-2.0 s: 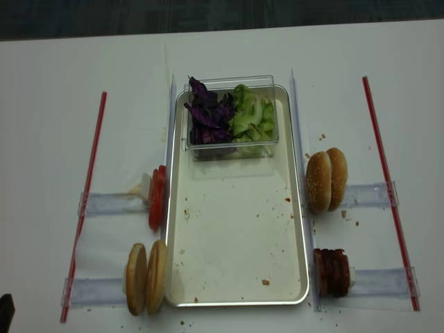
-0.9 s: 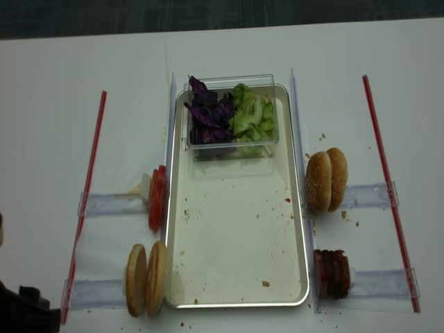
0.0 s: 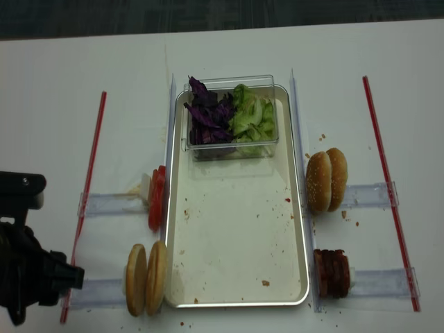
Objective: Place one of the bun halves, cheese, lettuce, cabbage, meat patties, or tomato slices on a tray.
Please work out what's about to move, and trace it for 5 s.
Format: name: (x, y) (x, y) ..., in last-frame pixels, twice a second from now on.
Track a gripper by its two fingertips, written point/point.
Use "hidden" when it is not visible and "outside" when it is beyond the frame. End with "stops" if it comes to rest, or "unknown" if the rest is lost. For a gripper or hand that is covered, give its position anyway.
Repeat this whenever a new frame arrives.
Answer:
plain bottom bun half: (156, 277) (156, 277) (156, 277) (156, 277) (156, 277) (156, 277) (154, 275) (151, 274) (149, 266) (151, 227) (141, 198)
robot's left gripper: (34, 231)/(64, 232) (48, 205)/(77, 203) (95, 208)/(122, 208) (149, 201)/(178, 204) (159, 211)/(188, 214) (165, 223)/(193, 226) (160, 222)/(186, 227) (164, 224)/(173, 225) (165, 219)/(171, 220) (172, 176)/(178, 177) (145, 157)/(151, 157)

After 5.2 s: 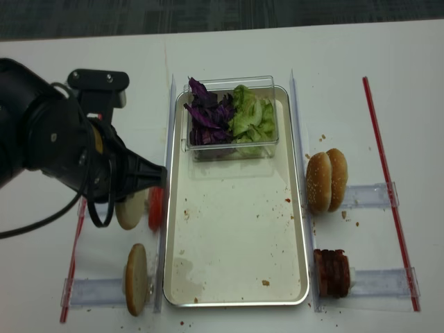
plain bottom bun half: (132, 189) (190, 175) (238, 170) (239, 193) (235, 220) stops
robot's left gripper: (135, 149)/(141, 150) (194, 141)/(199, 140) (255, 110)/(259, 109) (266, 155)/(269, 154) (260, 175)/(264, 174) (243, 170)/(267, 163) (245, 159)/(269, 152) (238, 117)/(262, 112) (198, 136)/(225, 139) (128, 150)/(159, 161) (60, 144)/(94, 146)

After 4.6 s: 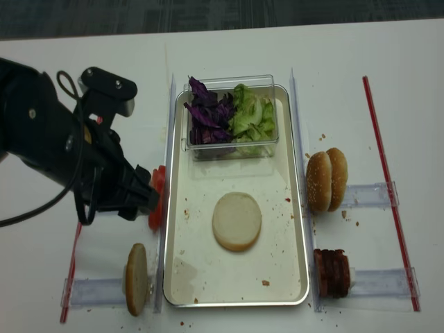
robot's left gripper: (125, 151)/(156, 162) (42, 145)/(77, 145) (20, 154)/(56, 152) (20, 211)/(56, 208) (5, 242)/(43, 240) outside/(17, 238) outside/(6, 244) stops

